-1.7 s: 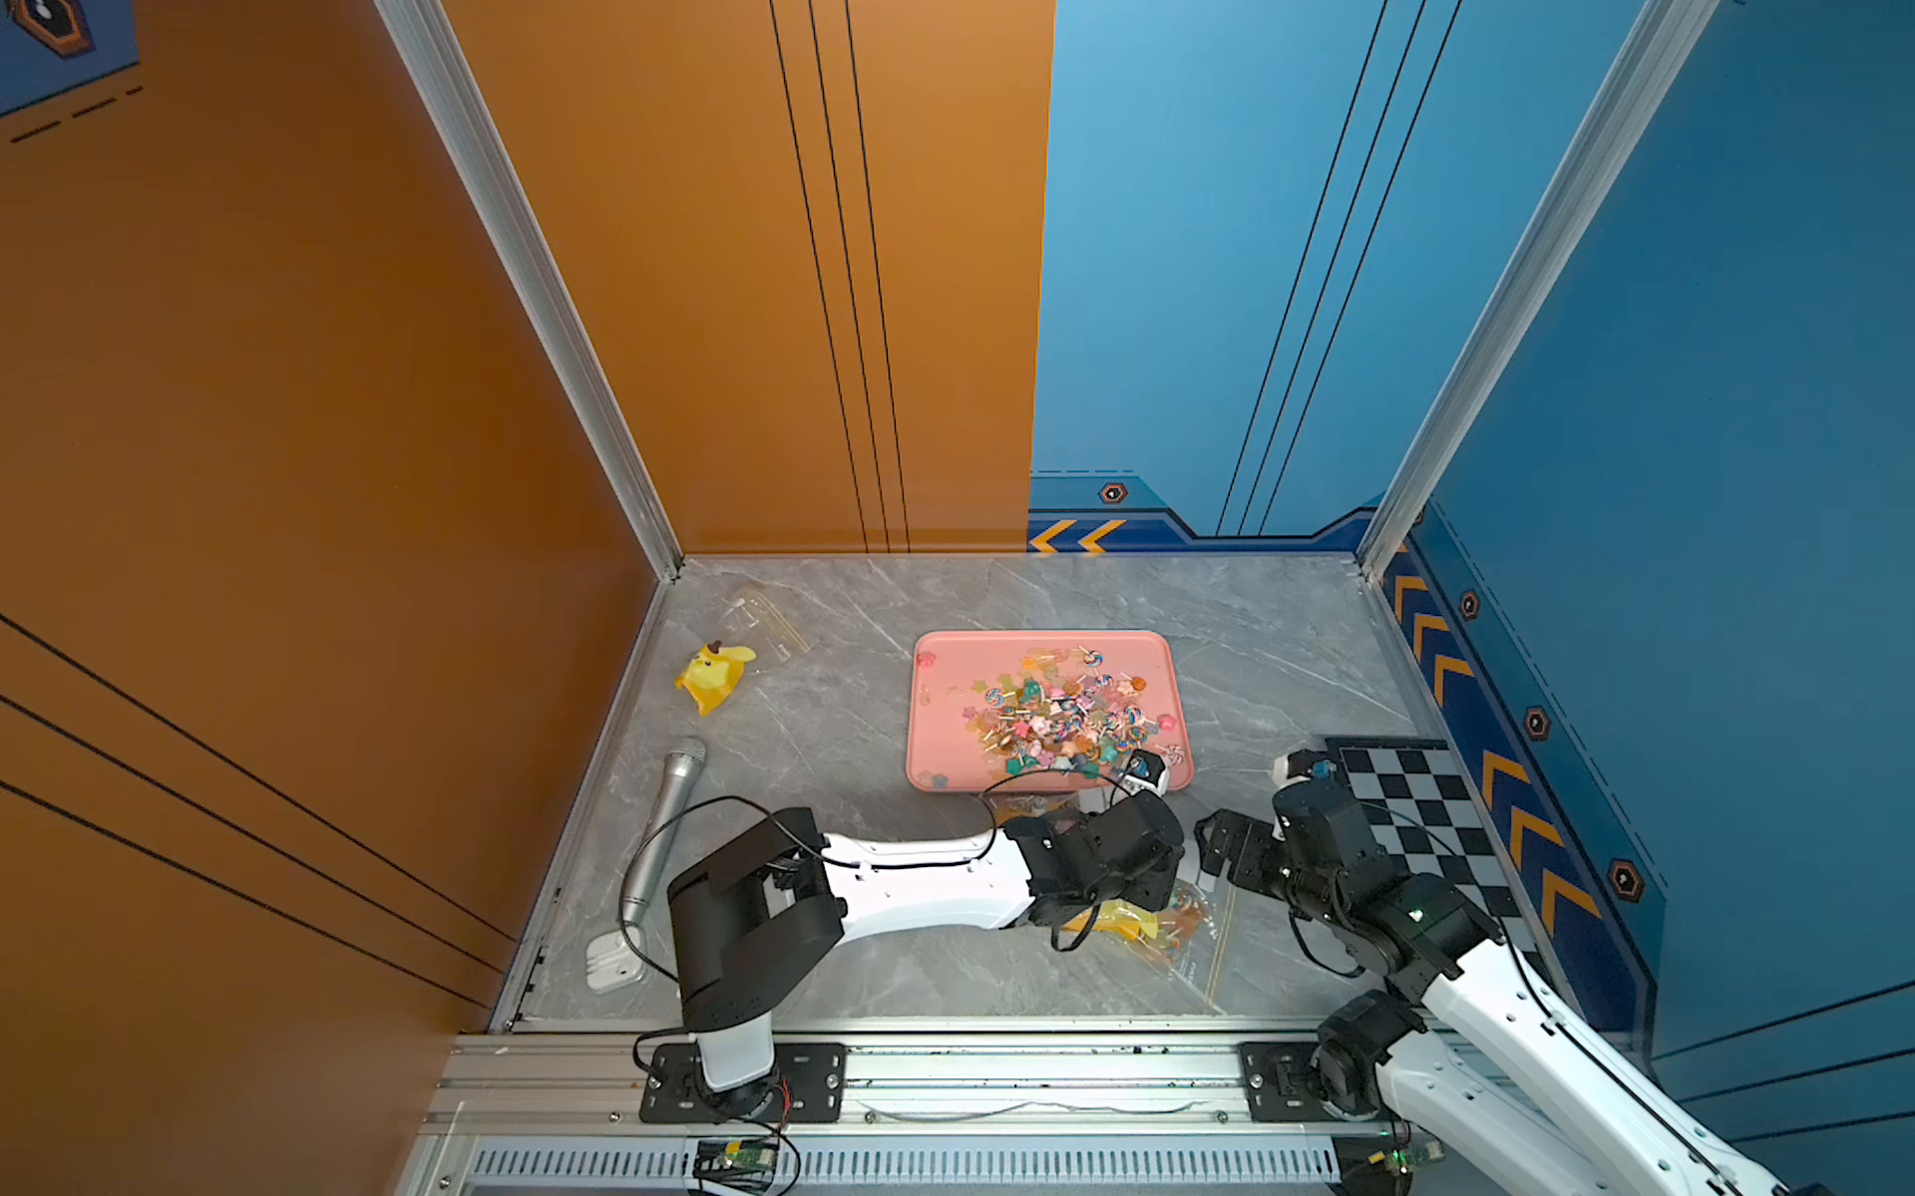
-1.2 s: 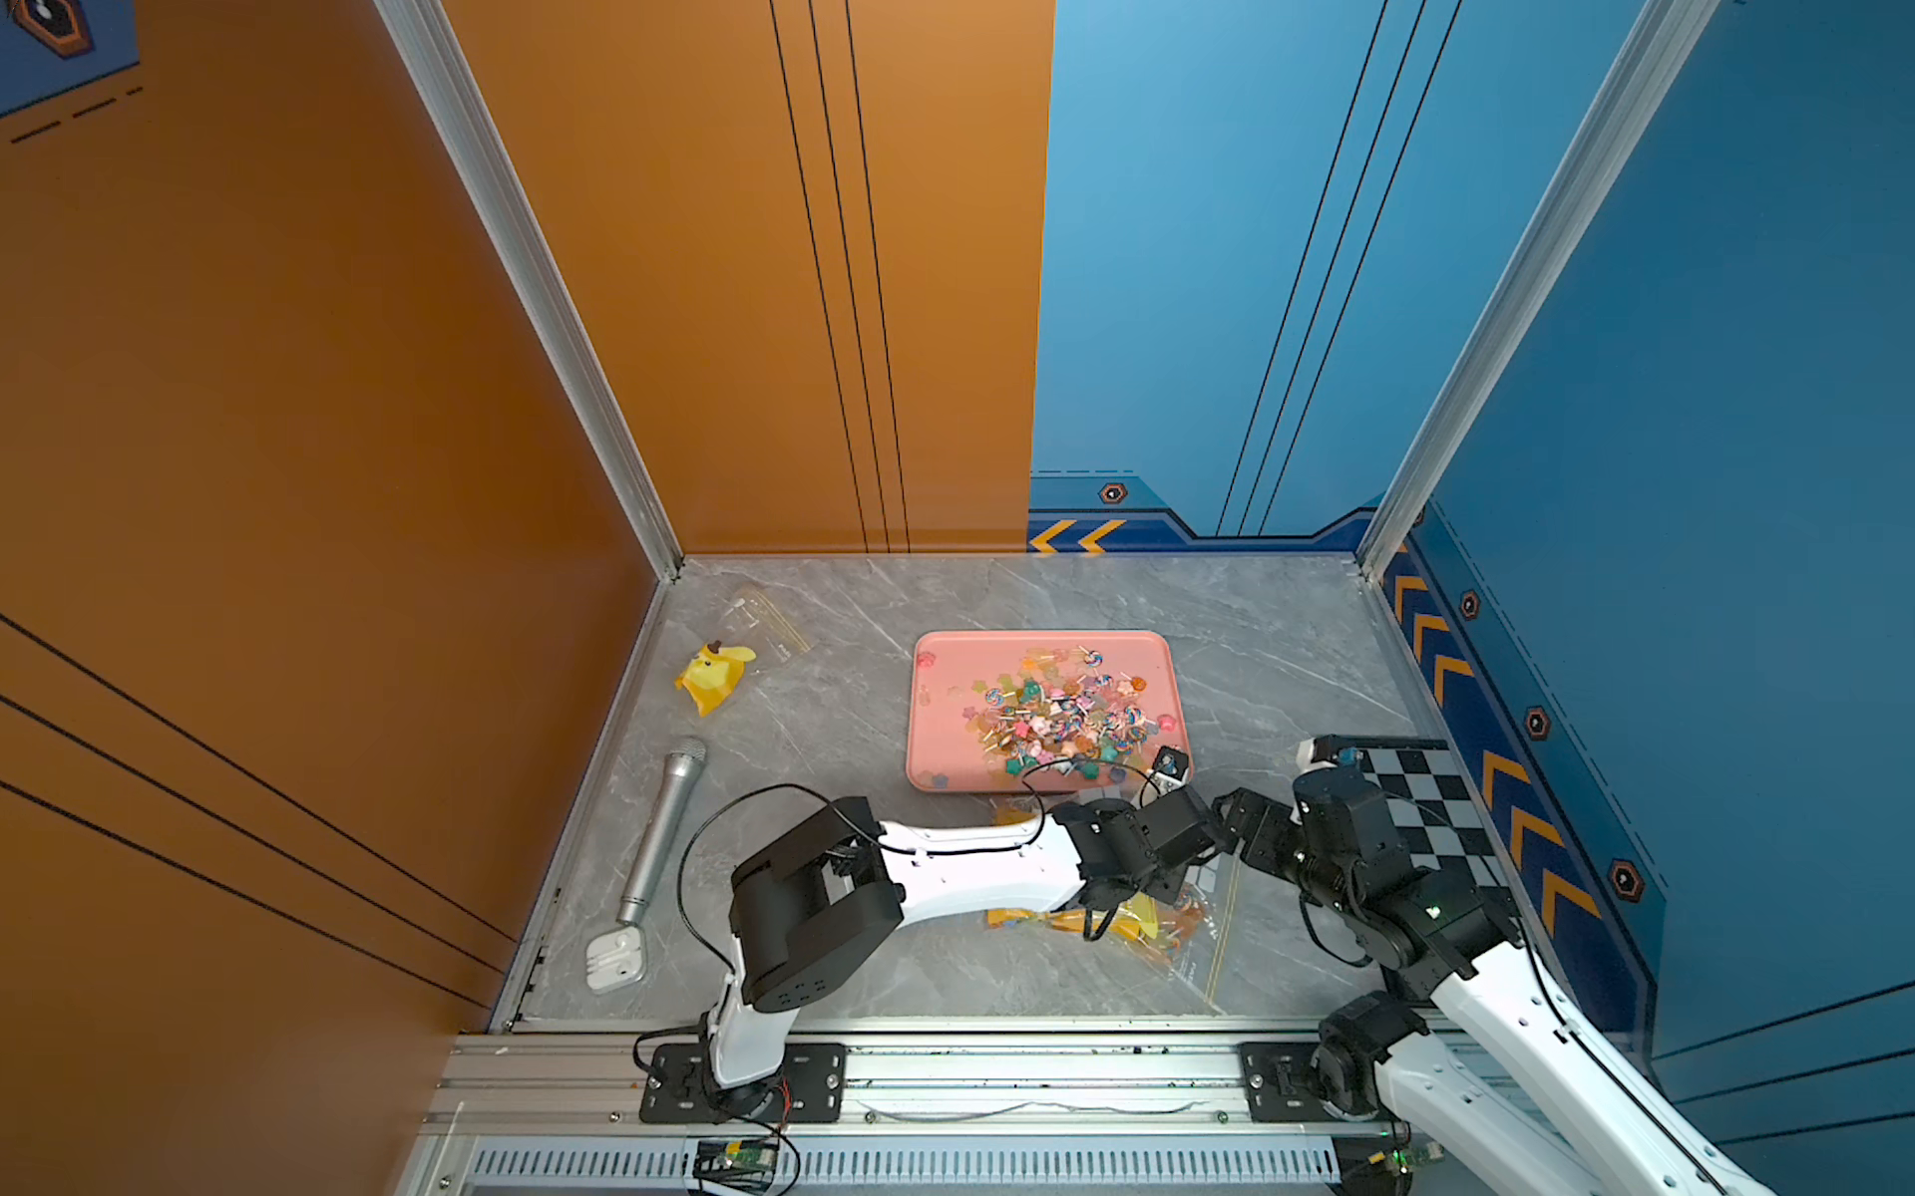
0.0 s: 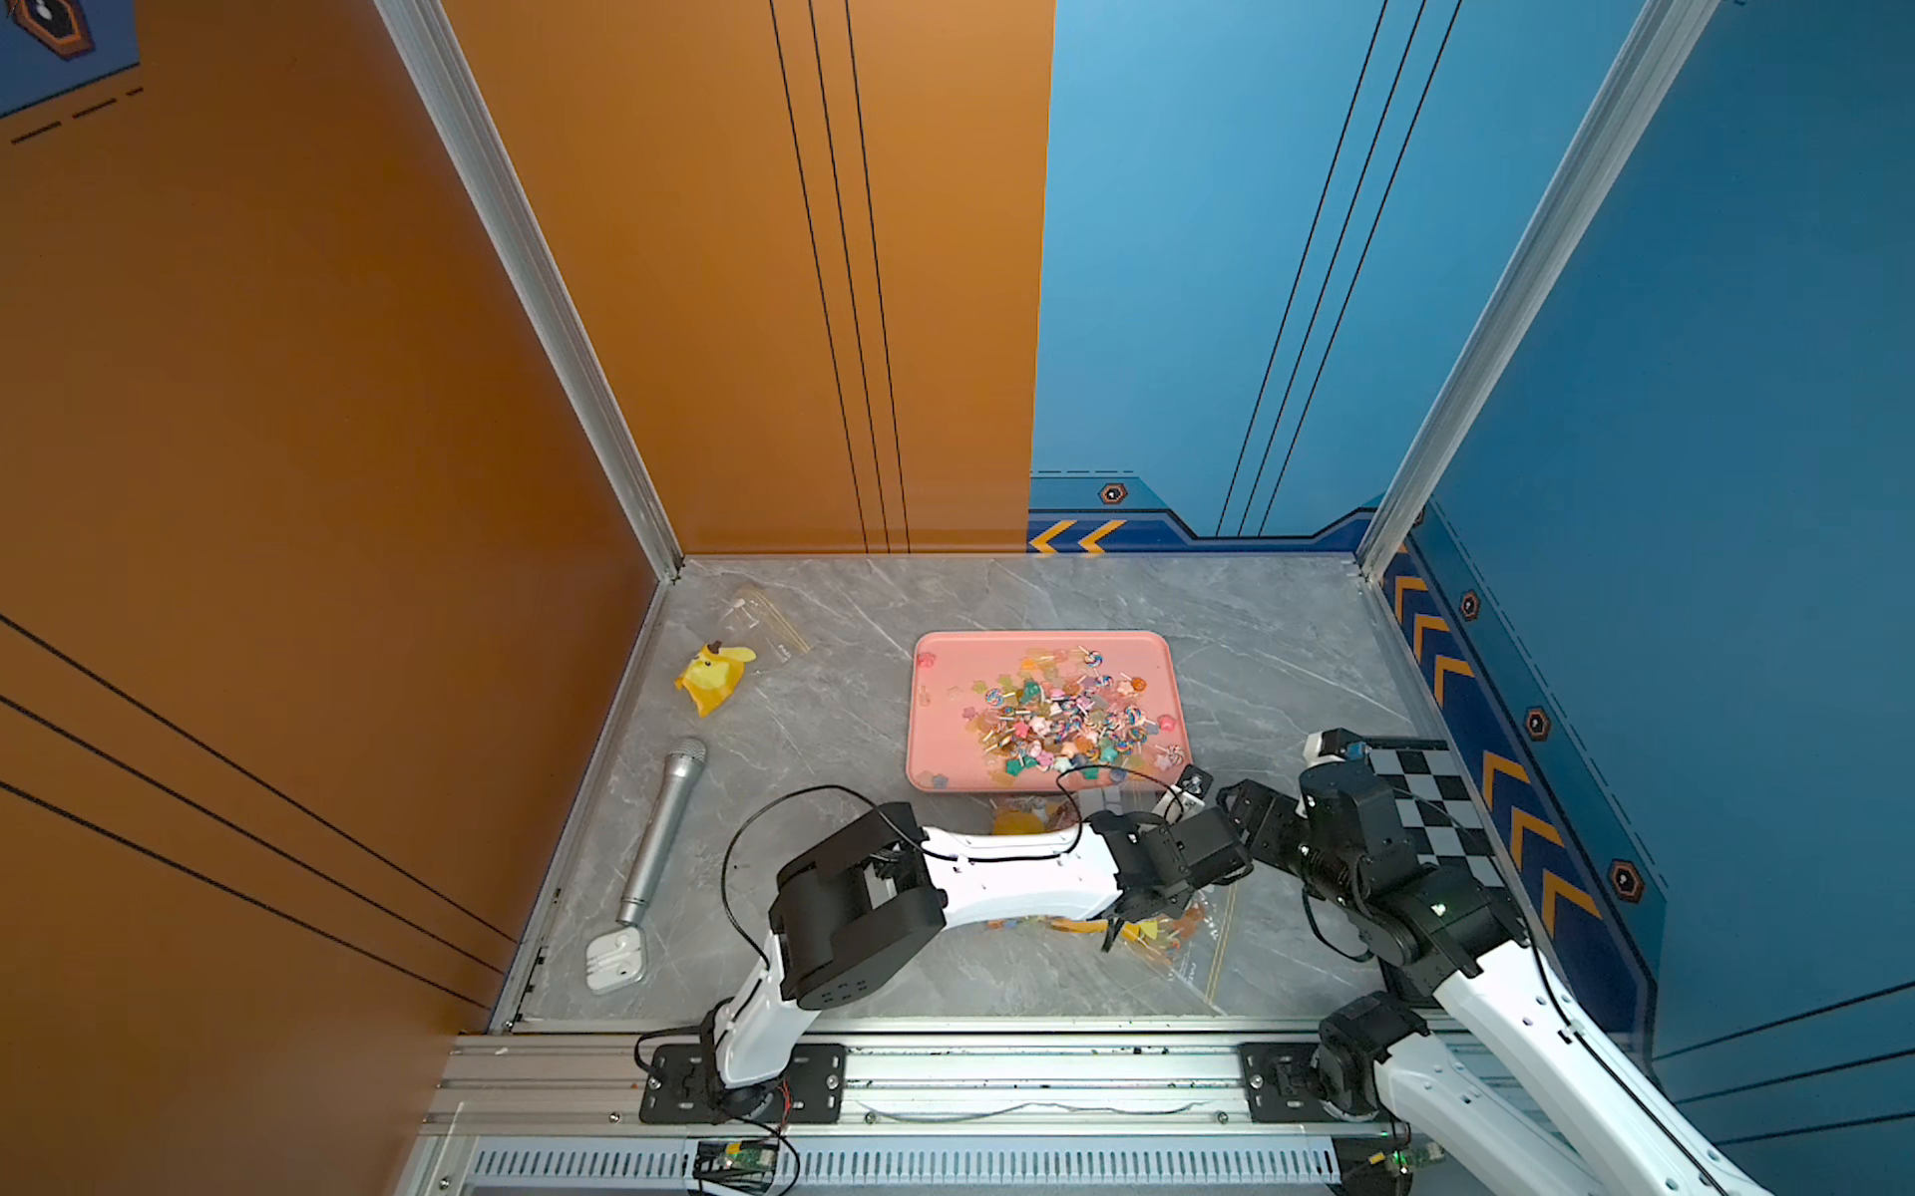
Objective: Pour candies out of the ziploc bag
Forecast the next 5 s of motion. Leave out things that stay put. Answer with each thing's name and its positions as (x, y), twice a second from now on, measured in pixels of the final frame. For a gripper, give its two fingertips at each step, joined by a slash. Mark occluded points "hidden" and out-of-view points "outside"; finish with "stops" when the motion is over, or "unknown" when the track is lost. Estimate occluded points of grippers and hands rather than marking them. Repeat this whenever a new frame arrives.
robot's left gripper: (1156, 854)/(1157, 855) (1146, 848)/(1147, 849) (1159, 839)/(1181, 852) (1154, 848)/(1169, 857) (1151, 857)/(1152, 858) (1134, 844)/(1135, 845) (1103, 862)/(1104, 863) (1083, 841)/(1113, 852) (1053, 852)/(1084, 860) (1043, 850)/(1068, 853) (1060, 832)/(1093, 841)
robot's right gripper: (1220, 795)/(1288, 824) (1210, 783)/(1277, 809) (1204, 772)/(1270, 799) (1205, 747)/(1269, 776) (1212, 736)/(1276, 766) (1212, 737)/(1275, 765) (1167, 801)/(1214, 818) (1145, 830)/(1182, 842) (1129, 835)/(1159, 845) (1124, 828)/(1142, 834) (1138, 809)/(1158, 816)

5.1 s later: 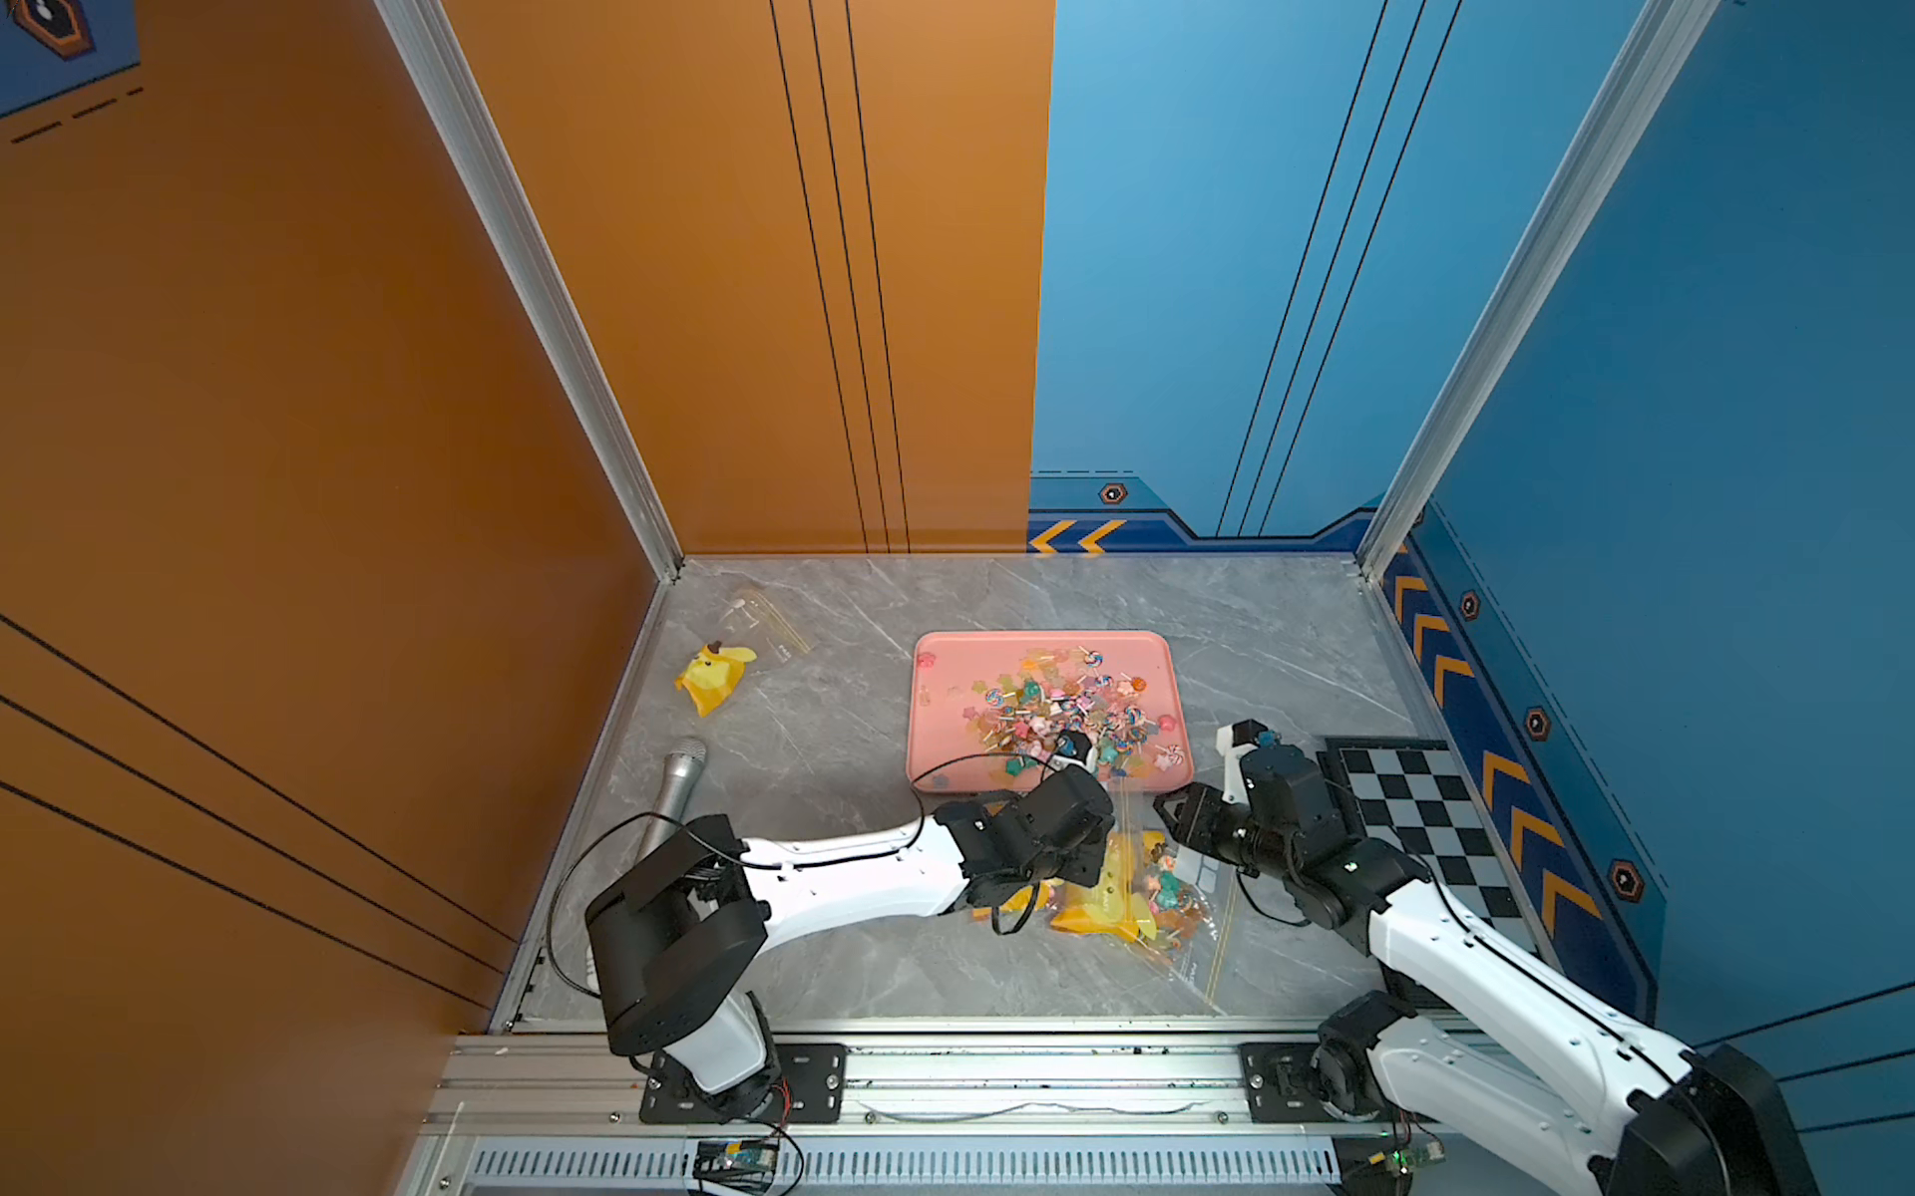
robot's left gripper: (1073, 828)/(1106, 838) (1133, 831)/(1172, 849) (1128, 846)/(1150, 858) (1135, 850)/(1136, 851) (1121, 844)/(1122, 845) (1117, 842)/(1118, 842) (1114, 835)/(1115, 836) (1114, 835)/(1115, 836) (1107, 840)/(1108, 840) stops
robot's right gripper: (1155, 803)/(1175, 811) (1185, 819)/(1208, 829) (1192, 813)/(1215, 823) (1196, 813)/(1218, 824) (1172, 823)/(1200, 834) (1134, 825)/(1159, 833) (1119, 825)/(1143, 833) (1115, 829)/(1135, 836) (1108, 824)/(1124, 829) (1106, 821)/(1110, 823) (1106, 820)/(1107, 820)

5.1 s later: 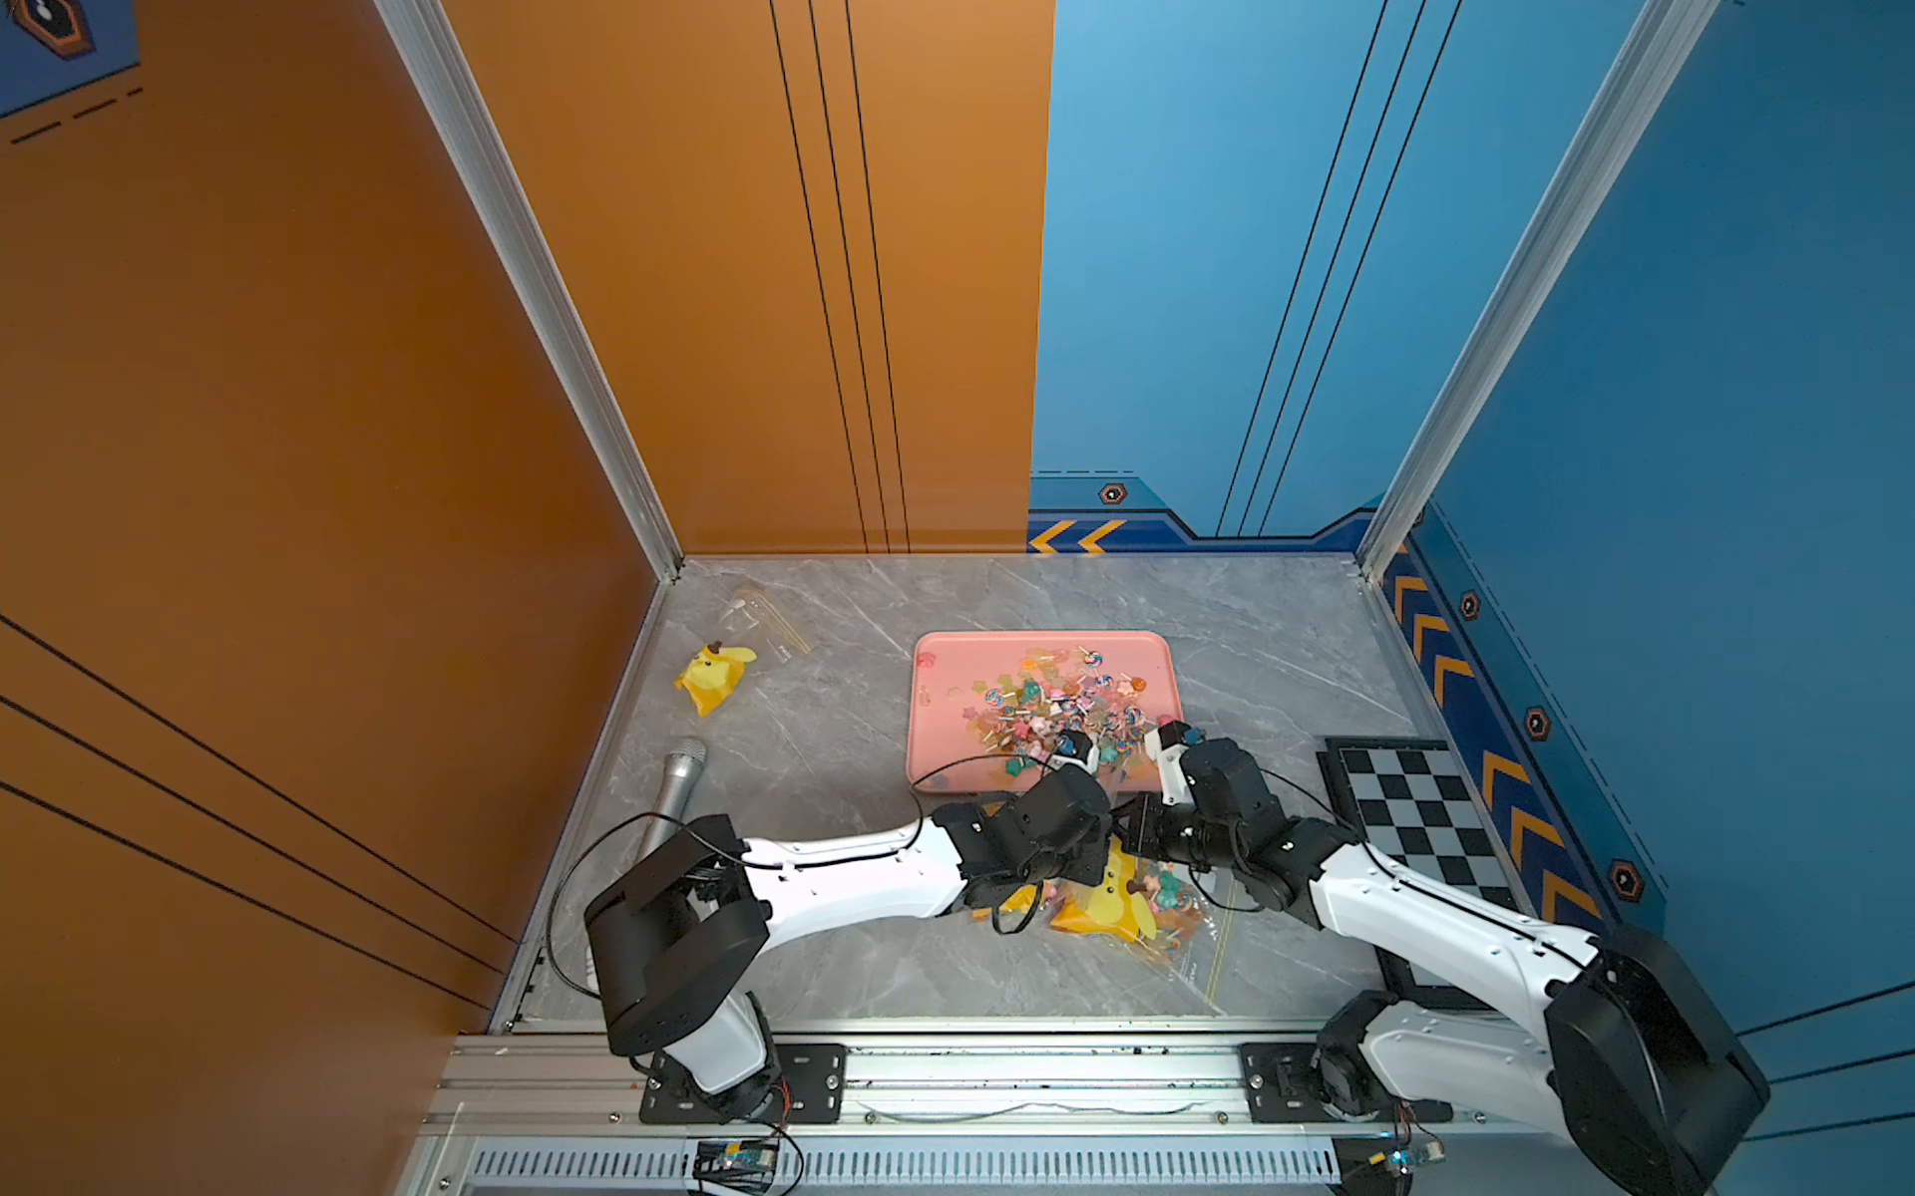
robot's left gripper: (1095, 831)/(1097, 832) (1084, 824)/(1085, 824) (1064, 806)/(1065, 806) (1097, 826)/(1123, 837) (1101, 837)/(1118, 844) (1098, 841)/(1106, 844) (1095, 840)/(1096, 840) (1051, 809)/(1052, 809) (1032, 798)/(1033, 798) (1041, 781)/(1042, 781) (1047, 785)/(1051, 787)
robot's right gripper: (1106, 820)/(1108, 820) (1104, 819)/(1106, 820) (1113, 824)/(1115, 824) (1112, 825)/(1114, 825) (1111, 824)/(1113, 825) (1110, 824)/(1111, 825) (1108, 826)/(1110, 826) (1102, 824)/(1104, 824) (1107, 828)/(1108, 828) (1114, 816)/(1116, 816) (1147, 823)/(1149, 823)

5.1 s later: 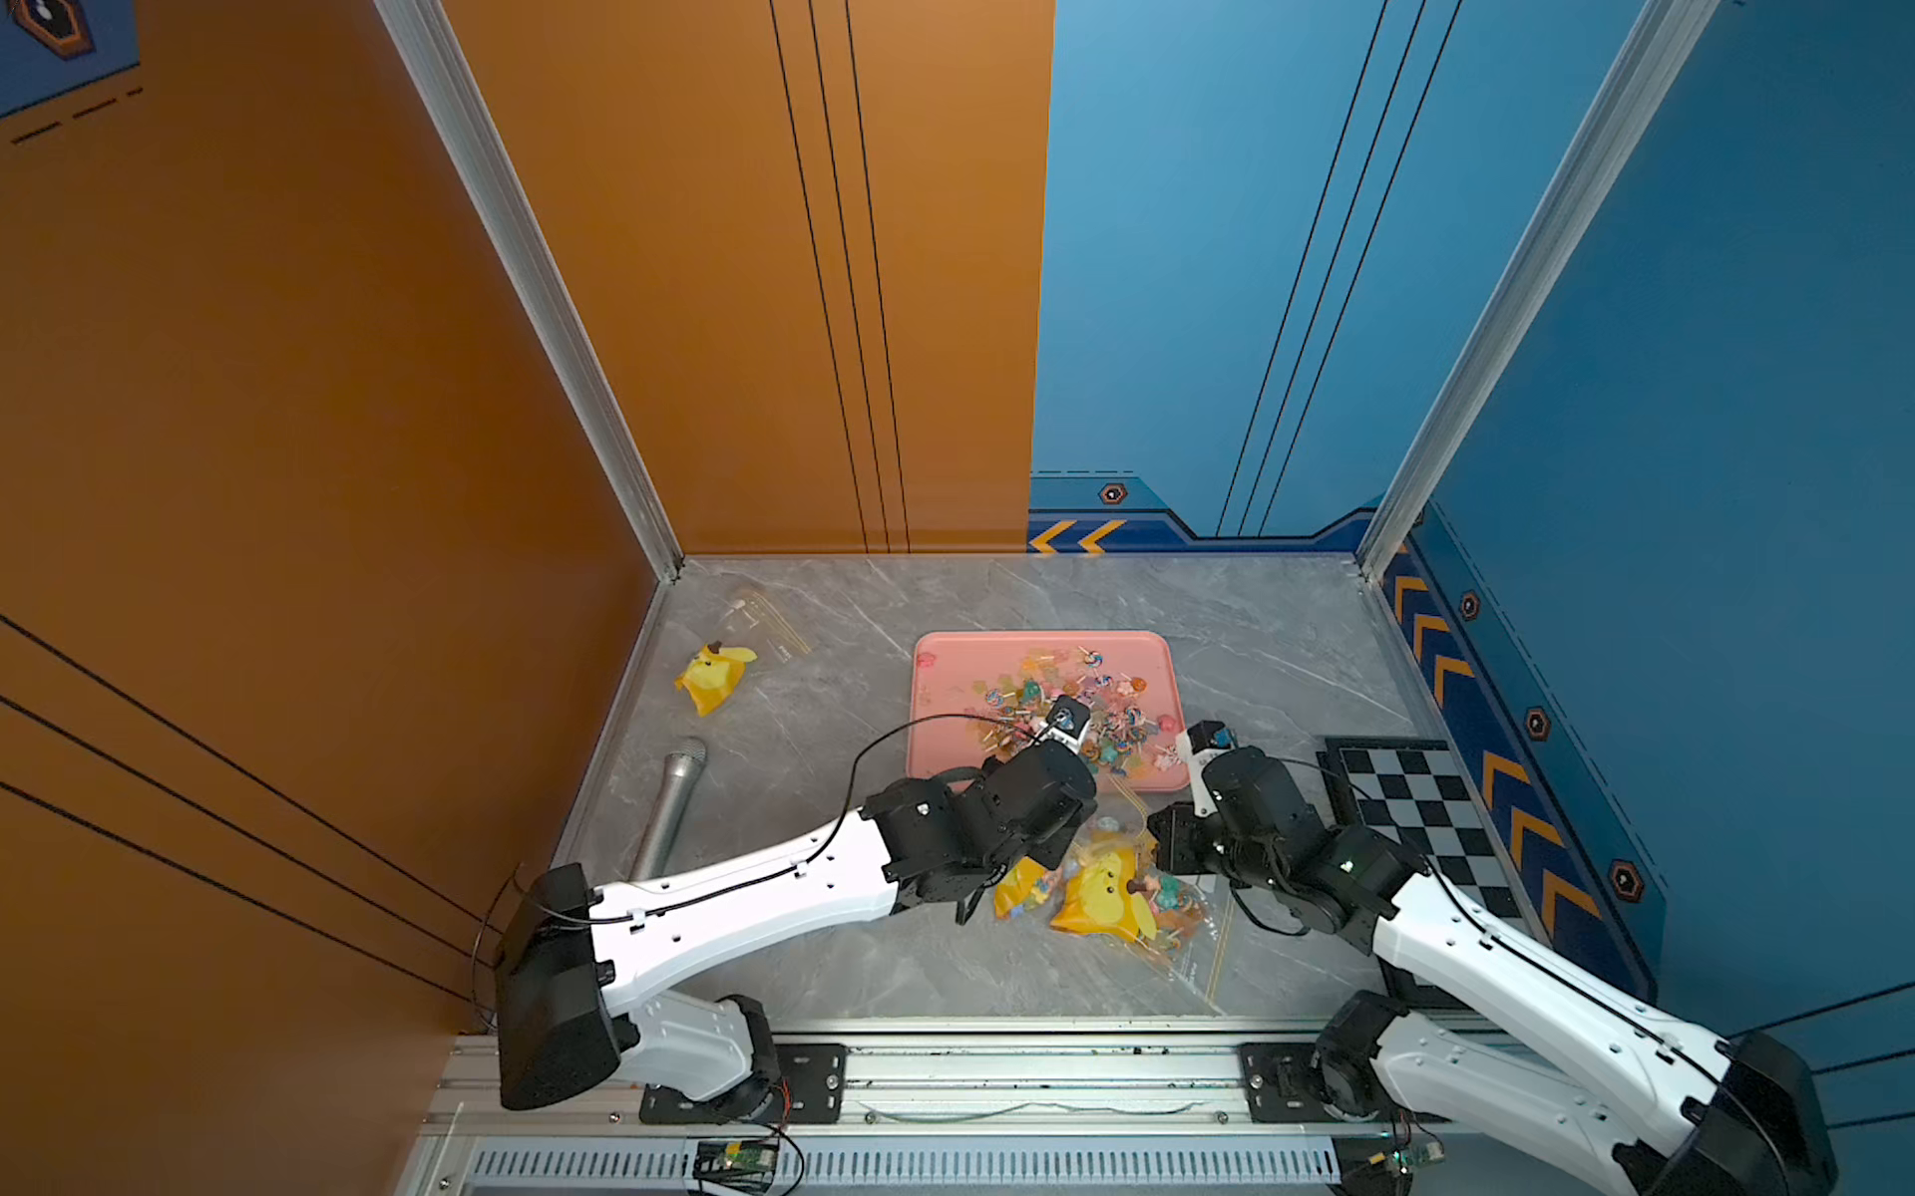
robot's left gripper: (1049, 783)/(1059, 789) (987, 765)/(1045, 786) (953, 791)/(1013, 797) (952, 822)/(1009, 821) (963, 841)/(1015, 838) (985, 844)/(1032, 841) (1013, 857)/(1056, 856) (1033, 854)/(1054, 853) (1037, 853)/(1051, 852) (1034, 839)/(1048, 838) (1021, 816)/(1034, 815)
robot's right gripper: (1150, 823)/(1152, 823) (1171, 809)/(1202, 813) (1129, 799)/(1167, 800) (1062, 824)/(1096, 823) (1089, 802)/(1091, 802) (1134, 812)/(1135, 813) (1136, 812)/(1138, 812) (1138, 814)/(1139, 814) (1138, 813)/(1140, 813) (1137, 813)/(1139, 813) (1129, 795)/(1131, 795)

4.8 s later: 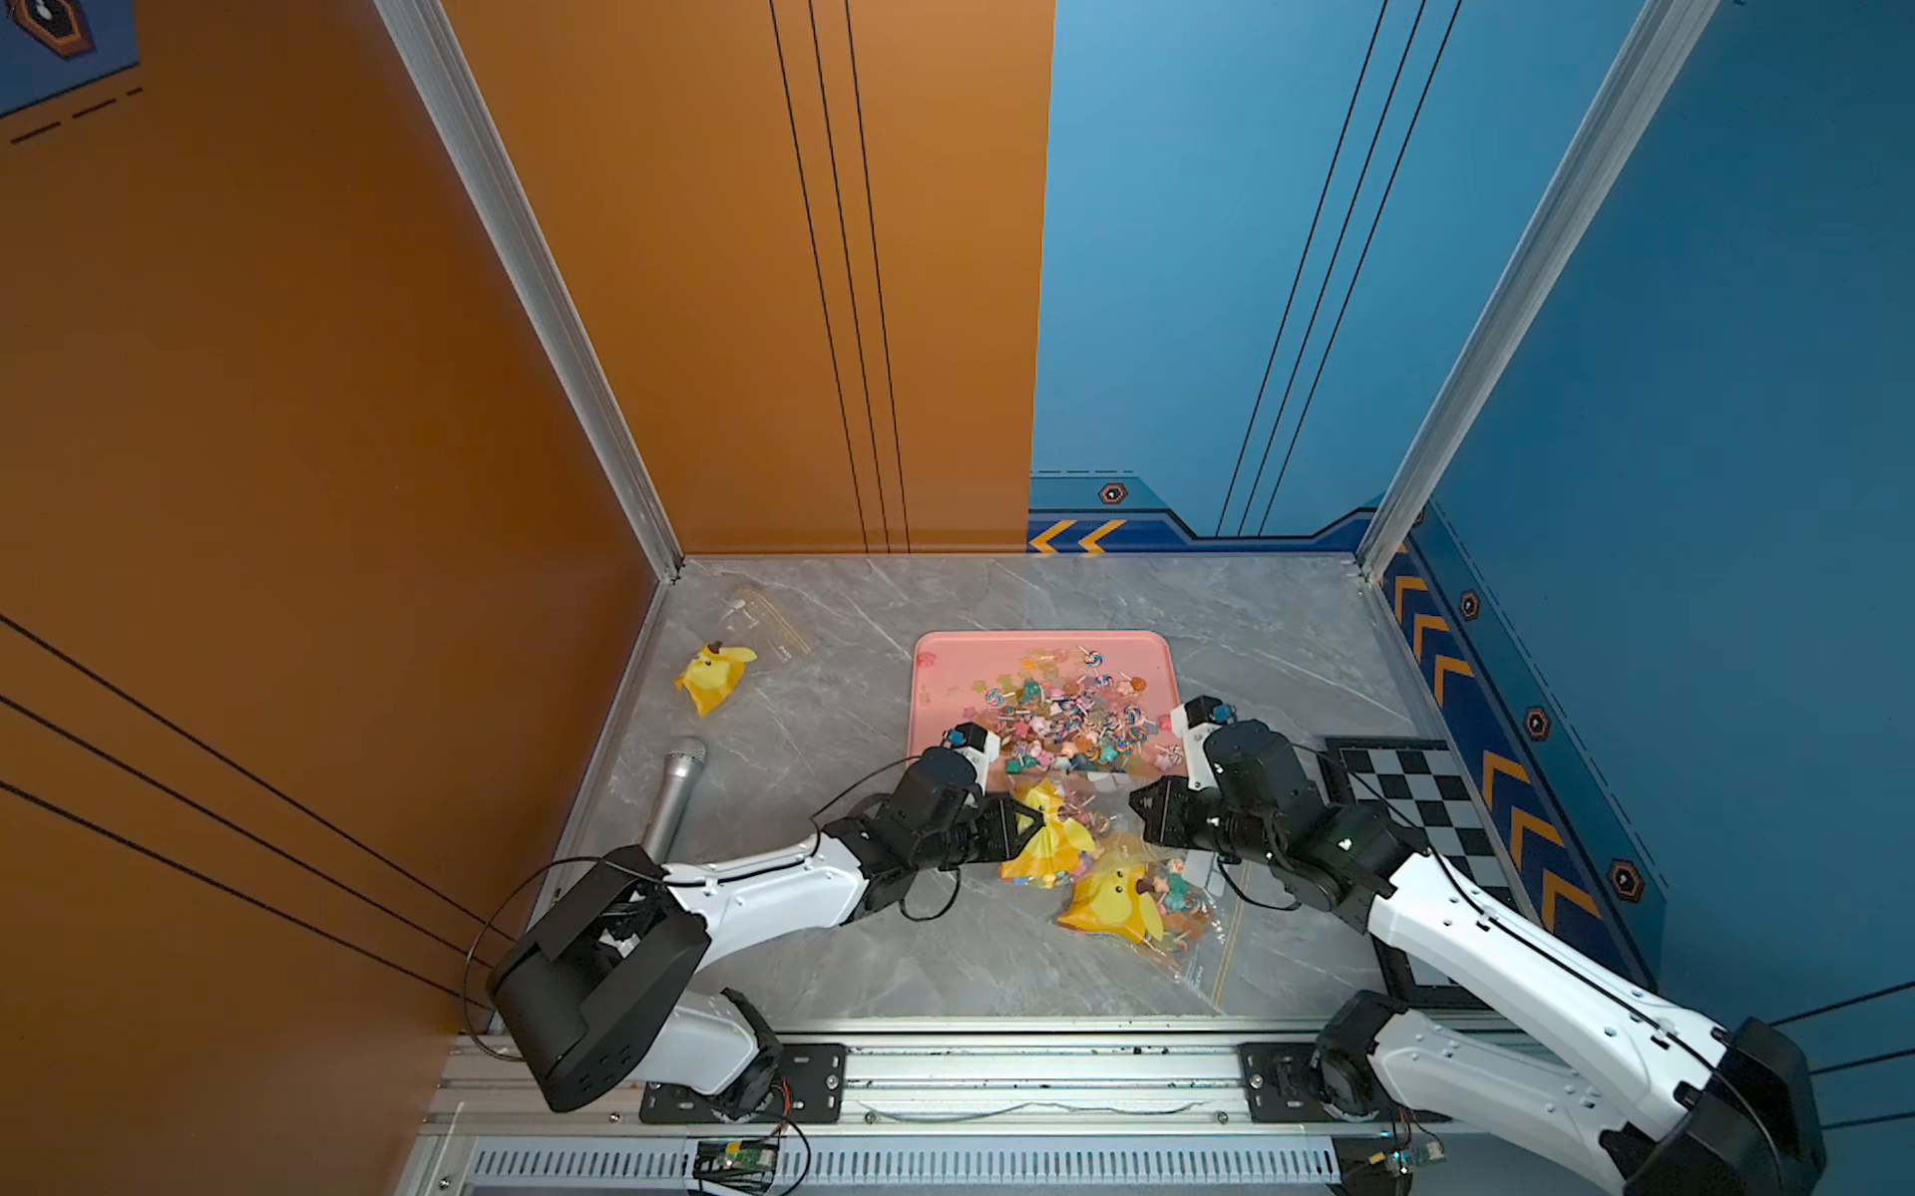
clear ziploc candy bag with yellow print: (1077, 828) (1062, 819) (1050, 810) (1036, 793) (1024, 742) (1011, 717) (997, 694) (996, 666) (1016, 663) stops
robot's left gripper: (1028, 822)/(1041, 821) (1009, 810)/(1022, 809) (997, 803)/(1010, 801) (982, 790)/(995, 788) (964, 739)/(977, 736) (948, 700)/(960, 695) (940, 681)/(951, 677) (936, 653)/(948, 649) (961, 654)/(973, 650) stops
robot's right gripper: (1132, 800)/(1134, 800) (1128, 794)/(1130, 795) (1115, 781)/(1117, 781) (1099, 759)/(1101, 759) (1081, 702)/(1082, 702) (1055, 666)/(1056, 666) (1045, 656)/(1046, 656) (1051, 630)/(1052, 631) (1075, 627)/(1076, 627) stops

